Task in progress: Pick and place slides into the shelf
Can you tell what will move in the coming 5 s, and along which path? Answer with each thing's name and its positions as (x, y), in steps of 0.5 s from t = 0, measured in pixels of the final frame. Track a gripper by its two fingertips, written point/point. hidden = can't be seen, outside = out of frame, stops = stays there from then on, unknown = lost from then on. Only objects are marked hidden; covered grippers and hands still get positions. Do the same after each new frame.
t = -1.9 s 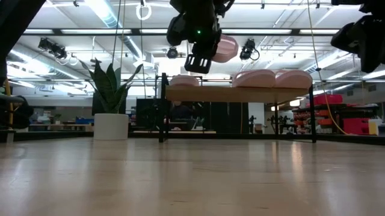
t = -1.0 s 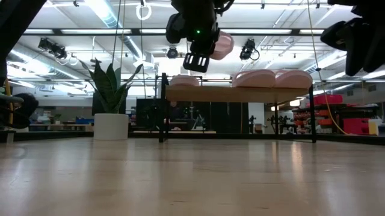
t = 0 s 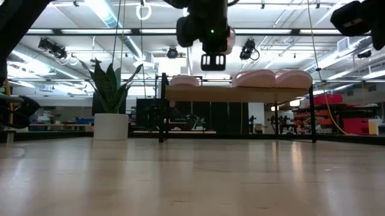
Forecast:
pink slide sandal: (221, 41) (224, 60) (222, 64) (221, 66) (220, 67) (220, 69) (219, 70) (218, 77) stops
robot's left gripper: (217, 50)/(217, 48) (221, 70)/(221, 69) (218, 73)/(218, 72) (215, 75)/(215, 74) (213, 76)/(215, 71) (212, 75)/(214, 70) (211, 71)/(212, 65) (210, 72)/(213, 62) (212, 69)/(215, 56) (223, 56)/(224, 42) outside
robot's right gripper: outside/(382, 48) outside outside outside outside outside outside outside outside outside (384, 41)/(364, 50)

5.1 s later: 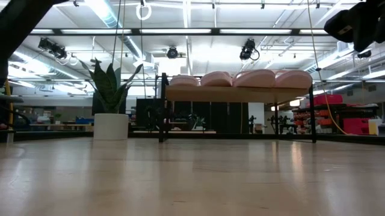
robot's left gripper: outside (241, 28)/(248, 20) (215, 49)/(219, 50) (219, 69)/(221, 74) (216, 71)/(219, 76) (217, 75)/(218, 75) (214, 75)/(214, 75) (213, 76)/(214, 76) (214, 75)/(216, 78) (207, 74)/(210, 78) (210, 74)/(214, 78)
robot's right gripper: (380, 41)/(360, 50) (360, 44)/(346, 53) (339, 42)/(329, 51) (333, 39)/(326, 49) (331, 36)/(324, 47) (329, 33)/(322, 45) stops

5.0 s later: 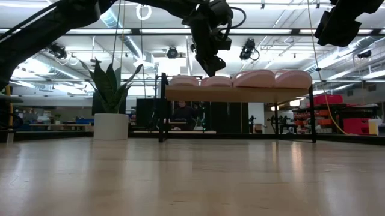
robot's left gripper: (210, 74)/(214, 78) (226, 51)/(232, 51) (237, 50)/(243, 49) (253, 38)/(256, 37) (212, 28)/(213, 28) (305, 46)/(305, 46) (241, 36)/(241, 36) (185, 29)/(185, 29) (137, 31)/(137, 31) (129, 27)/(129, 27) (116, 4)/(116, 4)
robot's right gripper: (327, 33)/(321, 44) (329, 33)/(322, 45) (345, 18)/(337, 31) (350, 30)/(342, 39) (347, 28)/(338, 36) (342, 32)/(337, 41) (338, 40)/(335, 48) (335, 42)/(334, 51) (335, 42)/(334, 50) (332, 38)/(332, 47) (331, 37)/(331, 47)

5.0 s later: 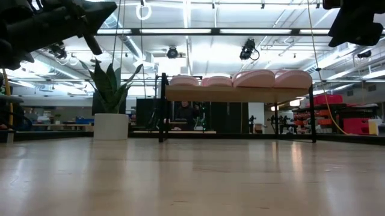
robot's left gripper: (116, 4)/(116, 4) (111, 9)/(111, 9) (111, 6)/(111, 6) outside outside outside outside (103, 32)/(103, 32) (102, 61)/(102, 61) (103, 62)/(102, 59) (104, 59)/(103, 56)
robot's right gripper: (331, 37)/(331, 47) (328, 38)/(329, 47) (326, 38)/(327, 47) (325, 36)/(326, 46) (325, 36)/(326, 46) (325, 36)/(326, 46) (324, 36)/(326, 46) (324, 36)/(326, 46) (325, 36)/(326, 46) (315, 30)/(315, 31) (270, 44)/(270, 44)

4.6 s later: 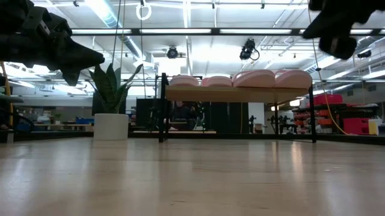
robot's right gripper: (305, 36)/(305, 36) (271, 33)/(271, 33) (309, 7)/(309, 7) (319, 4)/(319, 4) outside (308, 5)/(308, 5) (308, 9)/(308, 9) (309, 6)/(309, 6) (310, 5)/(310, 5) (304, 32)/(304, 32) (303, 57)/(303, 57)

